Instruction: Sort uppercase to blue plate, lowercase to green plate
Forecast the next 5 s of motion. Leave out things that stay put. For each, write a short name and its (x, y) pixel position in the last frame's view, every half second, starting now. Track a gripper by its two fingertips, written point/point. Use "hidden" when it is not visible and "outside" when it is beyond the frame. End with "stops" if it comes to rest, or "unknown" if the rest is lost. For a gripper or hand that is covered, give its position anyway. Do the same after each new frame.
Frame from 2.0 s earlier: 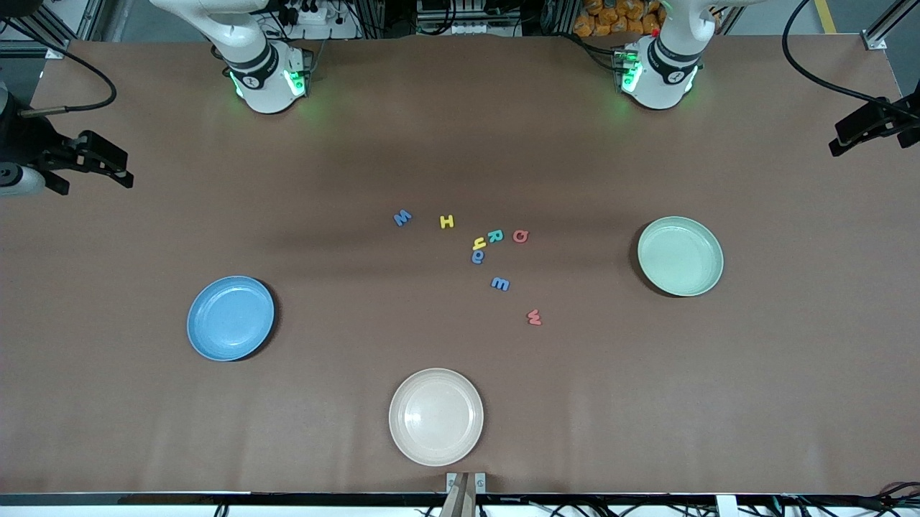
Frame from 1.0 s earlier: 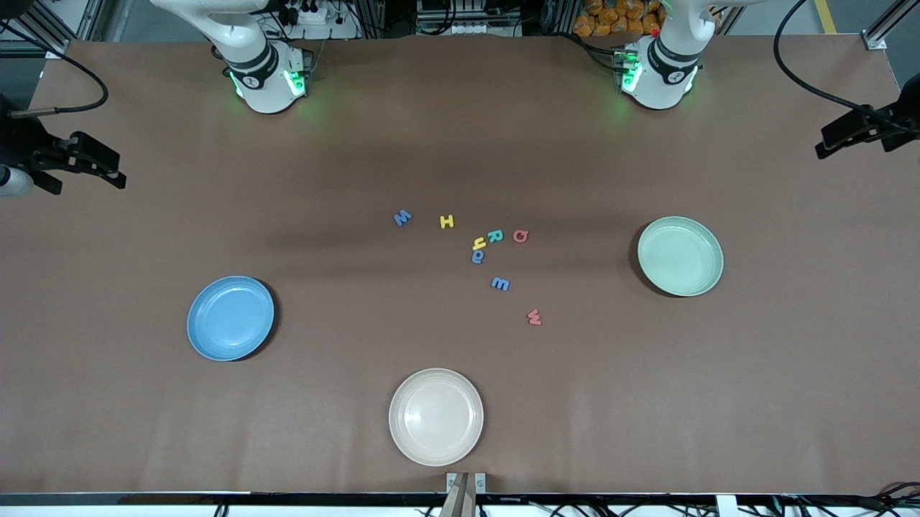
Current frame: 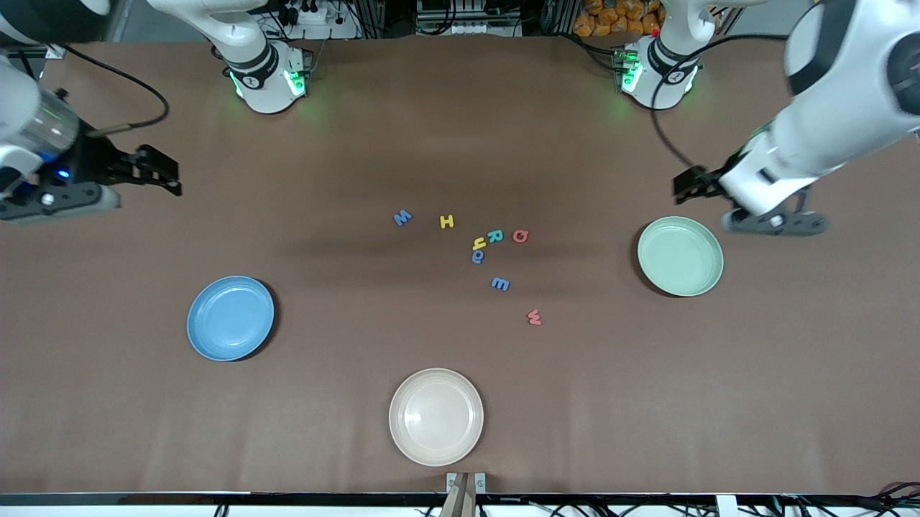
robot's left gripper: (675, 203)/(726, 205) (618, 242)/(665, 239) (573, 273)/(615, 266) (536, 286)/(574, 278) (530, 298)/(566, 291) (535, 316)/(573, 310) (524, 319)/(561, 311) (524, 328)/(560, 319) (513, 324)/(549, 315) (516, 324)/(547, 315) (520, 324)/(538, 318)
robot's right gripper: (125, 203)/(181, 192) (202, 233)/(251, 219) (237, 233)/(284, 218) (306, 228)/(349, 214) (356, 214)/(393, 199) (376, 225)/(403, 210) (391, 223)/(415, 207) (393, 223)/(416, 208) (399, 222)/(412, 213) (362, 237)/(376, 228) (257, 277)/(273, 267)

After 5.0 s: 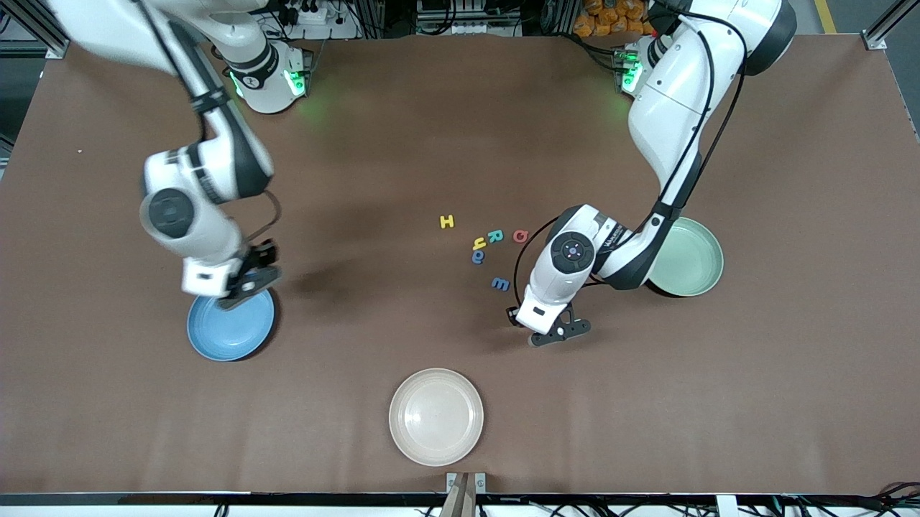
robot's left gripper: (520, 323)/(538, 319) (522, 323)/(534, 320) (532, 317)/(544, 314) (559, 312)/(572, 310) (626, 298)/(639, 299) (665, 270)/(678, 271) (660, 264)/(682, 264) (657, 266)/(684, 266) (636, 269)/(654, 268) (587, 259)/(607, 261) (553, 255)/(575, 258)
robot's right gripper: (253, 278)/(269, 269) (216, 306)/(232, 297) (198, 333)/(231, 315) (171, 330)/(216, 310) (273, 298)/(316, 285) (380, 241)/(420, 235) (426, 215)/(461, 215) (434, 216)/(463, 216) (439, 219)/(459, 218) (441, 224)/(453, 223) (371, 263)/(386, 263)

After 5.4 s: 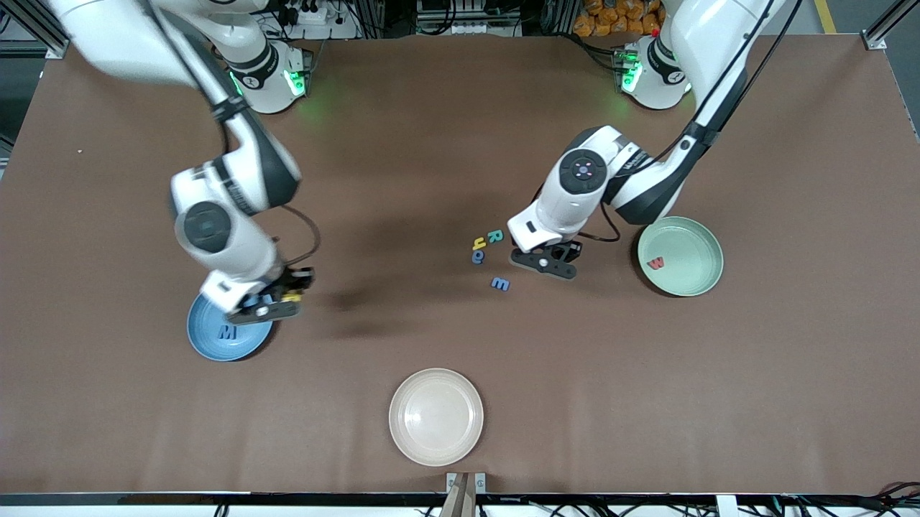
yellow uppercase letter H: (292, 297) (250, 304) (252, 306) stops
robot's left gripper: (523, 253)/(549, 261) (497, 257)/(526, 271) (488, 268)/(515, 283) (493, 273)/(520, 288) (491, 276)/(518, 289) (485, 276)/(511, 287) (489, 278)/(512, 289) stops
robot's right gripper: (280, 293)/(295, 291) (224, 301)/(239, 298) (228, 304)/(248, 300) (201, 299)/(244, 291) (204, 275)/(250, 267) (230, 253)/(275, 249) (248, 239)/(284, 237) (268, 235)/(286, 235) (298, 230)/(311, 231) (309, 233)/(322, 236) (310, 234)/(323, 237)

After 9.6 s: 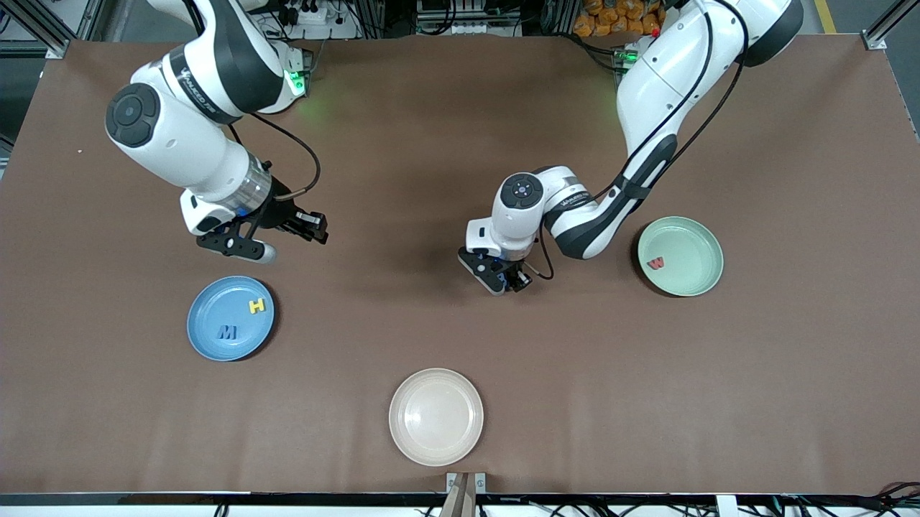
robot's left gripper: (493, 273)/(508, 288) (493, 273)/(507, 287) (492, 274)/(505, 286) (492, 276)/(503, 287) (513, 277)/(526, 288) (612, 279)/(628, 288) (686, 277)/(703, 283) (665, 274)/(683, 279) (653, 270)/(685, 275) (636, 269)/(669, 272) (637, 276)/(669, 278)
robot's right gripper: (312, 236)/(325, 239) (312, 237)/(325, 239) (312, 237)/(325, 239) (311, 237)/(325, 240) (312, 237)/(325, 240) (357, 235)/(370, 238) (436, 222)/(449, 228) (477, 216)/(490, 227) (492, 222)/(503, 236) stops

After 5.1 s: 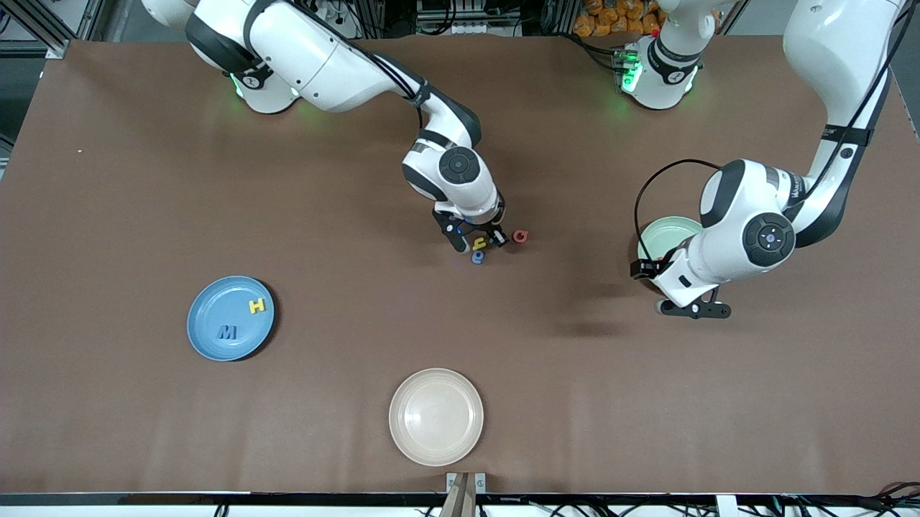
robot's left gripper: (636, 276)/(669, 278) (628, 275)/(660, 278) (620, 273)/(650, 277) (570, 257)/(598, 268) (528, 246)/(553, 263) (482, 224)/(501, 243) (475, 226)/(488, 246) stops
robot's right gripper: (489, 227)/(499, 242) (493, 233)/(499, 242) (465, 243)/(472, 251) (356, 264)/(367, 270) (261, 282)/(273, 285) (232, 298)/(243, 300) (225, 299)/(254, 303) stops

